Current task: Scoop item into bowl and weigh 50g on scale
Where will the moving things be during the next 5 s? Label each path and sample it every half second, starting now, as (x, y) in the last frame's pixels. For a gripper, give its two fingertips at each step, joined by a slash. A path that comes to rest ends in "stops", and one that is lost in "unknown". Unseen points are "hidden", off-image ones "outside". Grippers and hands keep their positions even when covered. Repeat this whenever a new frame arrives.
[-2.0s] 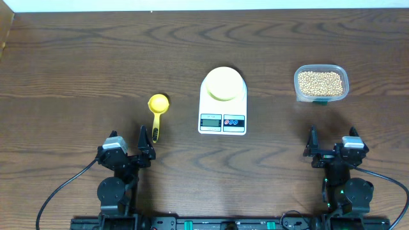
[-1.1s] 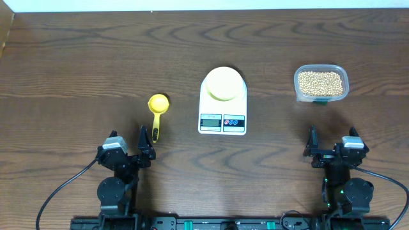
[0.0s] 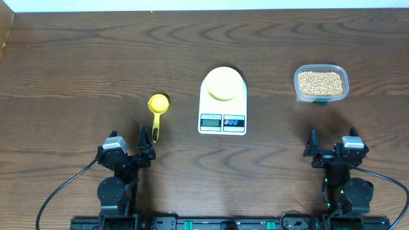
robot's left gripper: (117, 131)/(143, 128) (117, 131)/(143, 128) (117, 131)/(144, 128) (116, 131)/(143, 128) (117, 131)/(143, 128) (116, 131)/(143, 127) (116, 131)/(143, 127) (115, 132)/(142, 128) (112, 127)/(140, 122) (113, 115)/(141, 110) (109, 94)/(139, 90)

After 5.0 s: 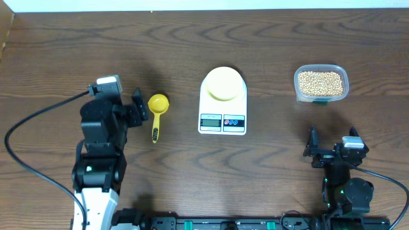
robot's left gripper: (109, 94)/(139, 90) (114, 96)/(143, 94) (114, 94)/(142, 92) (114, 92)/(142, 90) (120, 89)/(147, 89) (127, 96)/(152, 97) (129, 101)/(154, 102) (131, 102)/(155, 102) (132, 102)/(155, 103) (131, 100)/(155, 101) (129, 96)/(154, 97)

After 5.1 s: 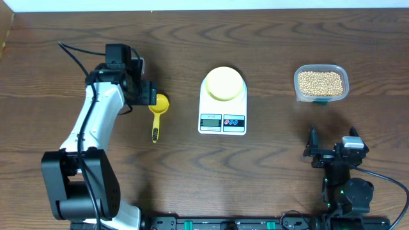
yellow measuring scoop: (158, 113) (158, 113) (158, 113) (158, 113) (158, 113) (158, 113) (158, 113) (159, 112) (161, 110) (162, 106) (161, 102)
robot's left gripper: (128, 94)/(153, 95) (127, 93)/(152, 94) (129, 88)/(153, 89) (129, 87)/(153, 89) (131, 91)/(155, 93) (132, 94)/(155, 96) (136, 98)/(158, 102) (142, 98)/(151, 100) stops

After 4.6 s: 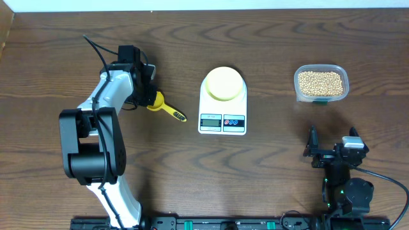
yellow measuring scoop: (162, 105) (161, 101) (159, 95) (156, 83) (163, 72) (173, 64) (183, 57) (194, 45) (194, 43) (194, 45) (194, 47)
robot's left gripper: (146, 99)/(147, 99) (144, 95)/(145, 95) (139, 85)/(140, 85) (134, 72)/(135, 72) (144, 58)/(145, 59) (154, 49)/(155, 49) (166, 48)/(167, 48) (175, 38)/(176, 38) (174, 38)/(175, 38) (174, 38)/(175, 38) (174, 42)/(175, 42)
robot's right gripper: (313, 127)/(349, 129) (313, 127)/(349, 129) (313, 127)/(349, 129) (313, 127)/(349, 129) (313, 127)/(349, 129) (313, 127)/(349, 129) (313, 127)/(349, 129) (314, 126)/(351, 127) (320, 120)/(359, 122) (322, 108)/(361, 111) (299, 82)/(332, 79)

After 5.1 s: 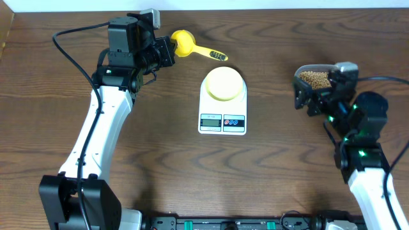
yellow measuring scoop: (194, 47) (194, 49) (194, 50) (194, 50) (192, 49) (190, 48) (189, 47) (192, 47) (210, 53) (224, 56) (229, 60)
robot's left gripper: (174, 42)/(175, 42) (175, 45)/(176, 45) (175, 45)/(176, 45) (175, 45)/(176, 45) (175, 45)/(176, 45) (173, 45)/(174, 45) (167, 48)/(168, 48) (174, 50)/(175, 49) (192, 53)/(193, 53) (204, 55)/(205, 55) (207, 57)/(208, 57)
robot's right gripper: (293, 78)/(324, 73) (278, 77)/(303, 66) (282, 66)/(301, 62) (276, 60)/(288, 62) (261, 63)/(271, 66) (259, 64)/(269, 66) (250, 67)/(260, 64) (251, 64)/(259, 61) (251, 62)/(259, 60) (241, 67)/(248, 64) (243, 64)/(249, 62)

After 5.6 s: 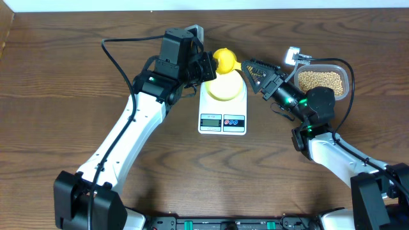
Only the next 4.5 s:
yellow measuring scoop: (235, 64) (234, 64) (233, 64) (233, 64) (233, 64) (236, 63) (245, 60) (253, 57) (262, 45) (267, 38)
robot's left gripper: (216, 62)/(217, 62) (213, 62)/(214, 62) (213, 61)/(214, 61) (213, 61)/(214, 61) (204, 63)/(222, 59) (202, 64)/(224, 59) (198, 63)/(220, 60) (183, 56)/(206, 53) stops
robot's right gripper: (244, 63)/(250, 62) (244, 63)/(250, 62) (246, 63)/(248, 62) (247, 62)/(247, 62) (247, 62)/(247, 62) (247, 63)/(247, 63) (251, 62)/(251, 62) (268, 58)/(268, 58) (275, 43)/(275, 43) (275, 41)/(275, 41)

